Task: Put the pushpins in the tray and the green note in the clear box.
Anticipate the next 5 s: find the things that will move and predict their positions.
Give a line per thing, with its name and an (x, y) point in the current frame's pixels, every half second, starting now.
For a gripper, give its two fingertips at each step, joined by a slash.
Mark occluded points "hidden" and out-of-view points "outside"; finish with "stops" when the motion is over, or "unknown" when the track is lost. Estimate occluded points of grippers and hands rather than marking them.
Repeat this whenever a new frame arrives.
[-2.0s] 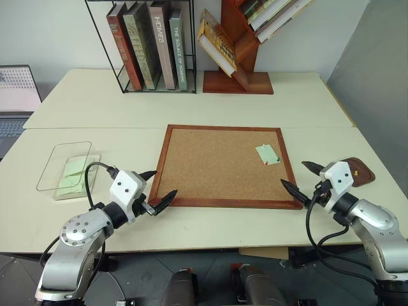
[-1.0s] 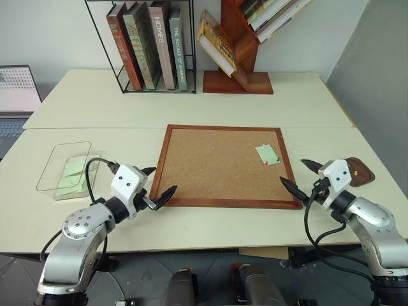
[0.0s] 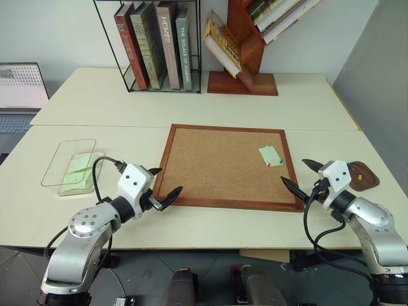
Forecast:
left gripper: (162, 168)/(183, 186) (173, 164)/(193, 182) (217, 165)/(222, 172) (230, 169)/(231, 171) (233, 171)/(233, 173) (232, 171)/(233, 173) (232, 171)/(233, 173) (234, 171)/(234, 173) stops
right gripper: (280, 176)/(302, 159) (278, 177)/(299, 160) (275, 175)/(296, 159) (269, 169)/(290, 154) (258, 153)/(280, 143) (264, 148)/(273, 145) (267, 147)/(271, 145) (277, 133)/(280, 132) (343, 150)/(345, 149) (361, 169)/(366, 167) (352, 167)/(369, 161)

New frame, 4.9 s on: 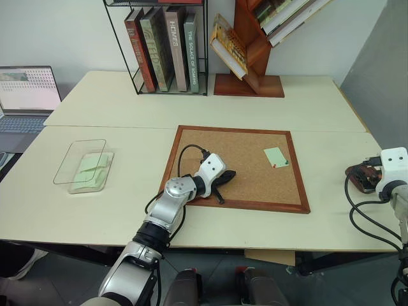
green pushpin: (287, 163) (287, 163) hidden hidden hidden hidden hidden hidden hidden hidden (362, 175)
yellow pushpin: hidden hidden (367, 180) (367, 180) (367, 180) (366, 179) hidden hidden hidden hidden (375, 185)
right gripper: (354, 170)/(370, 164) (340, 156)/(368, 149) (291, 161)/(314, 152) (284, 163)/(298, 157) (285, 163)/(289, 161) (283, 153)/(285, 152) (329, 158)/(331, 157) (351, 166)/(353, 164) (353, 169)/(366, 164) (317, 152)/(341, 142) (265, 167)/(280, 158)

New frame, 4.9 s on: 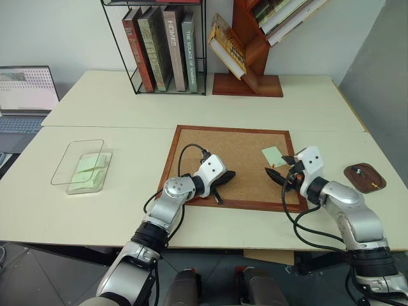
green paper note: (274, 157) (274, 157) (274, 156) (272, 150) (269, 144) (262, 146) (251, 152) (247, 156) (249, 156) (249, 159) (248, 162)
left gripper: (235, 171)/(236, 173) (235, 171)/(235, 173) (234, 171)/(235, 173) (234, 171)/(235, 172) (230, 159)/(234, 165) (232, 144)/(242, 159) (243, 143)/(251, 159) (248, 152)/(251, 159) (249, 158)/(249, 160) (247, 161)/(247, 163) (244, 165)/(245, 166)
right gripper: (265, 168)/(281, 157) (268, 166)/(276, 161) (269, 161)/(271, 159) (266, 148)/(268, 146) (263, 139)/(265, 137) (256, 140)/(258, 138) (248, 145)/(249, 143) (243, 149)/(244, 147) (249, 141)/(251, 139) (300, 148)/(301, 147) (365, 171)/(367, 169)

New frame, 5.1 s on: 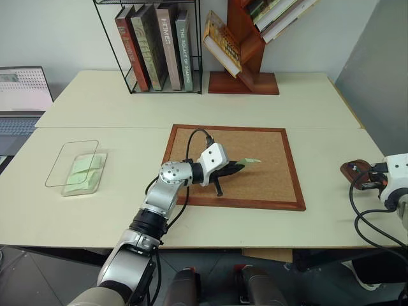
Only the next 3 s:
green paper note: (248, 162) (245, 162) (233, 158) (181, 140) (108, 134) (49, 156) (72, 172)
left gripper: (244, 165)/(245, 166) (242, 164)/(242, 166) (230, 161)/(231, 162) (180, 143)/(181, 144) (108, 138)/(111, 139) (47, 160)/(50, 161) (64, 163)/(68, 165)
right gripper: (369, 174)/(371, 172) (356, 174)/(361, 170) (340, 172)/(355, 159) (292, 156)/(309, 136) (249, 155)/(263, 129) (230, 166)/(240, 139) (228, 165)/(237, 138)

